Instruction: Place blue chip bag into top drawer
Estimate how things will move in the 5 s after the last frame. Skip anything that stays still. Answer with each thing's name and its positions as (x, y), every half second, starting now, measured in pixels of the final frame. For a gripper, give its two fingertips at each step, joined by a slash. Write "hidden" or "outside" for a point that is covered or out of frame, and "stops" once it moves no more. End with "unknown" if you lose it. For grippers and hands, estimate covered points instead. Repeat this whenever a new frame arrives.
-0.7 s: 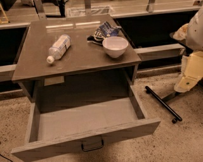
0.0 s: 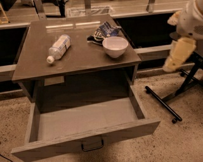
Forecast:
blue chip bag: (104, 34) (104, 34) (104, 34) (104, 34) (104, 34) (104, 34) (101, 33) (96, 32) (92, 23) (88, 14) (86, 17)
robot gripper with yellow fingers: (167, 71)/(164, 67) (142, 52)/(140, 48) (117, 33)/(116, 30) (102, 24)/(101, 21) (94, 26)/(93, 23) (90, 34)/(89, 30) (90, 36)/(89, 33) (90, 34)/(89, 31) (90, 24)/(90, 19) (91, 15)/(91, 9) (90, 18)/(90, 11)

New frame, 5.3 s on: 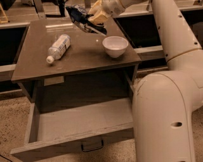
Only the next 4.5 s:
blue chip bag: (85, 20) (67, 32) (52, 43) (43, 56) (45, 70) (50, 85) (55, 104) (62, 118) (73, 126) (73, 126)
robot gripper with yellow fingers: (89, 20)/(88, 14) (74, 32)/(71, 26) (63, 43)/(59, 37) (55, 56)/(50, 52) (57, 70)/(52, 66) (62, 84)/(57, 81) (68, 102)/(64, 100) (78, 117)/(70, 111) (95, 128)/(75, 108) (101, 120)/(68, 94)

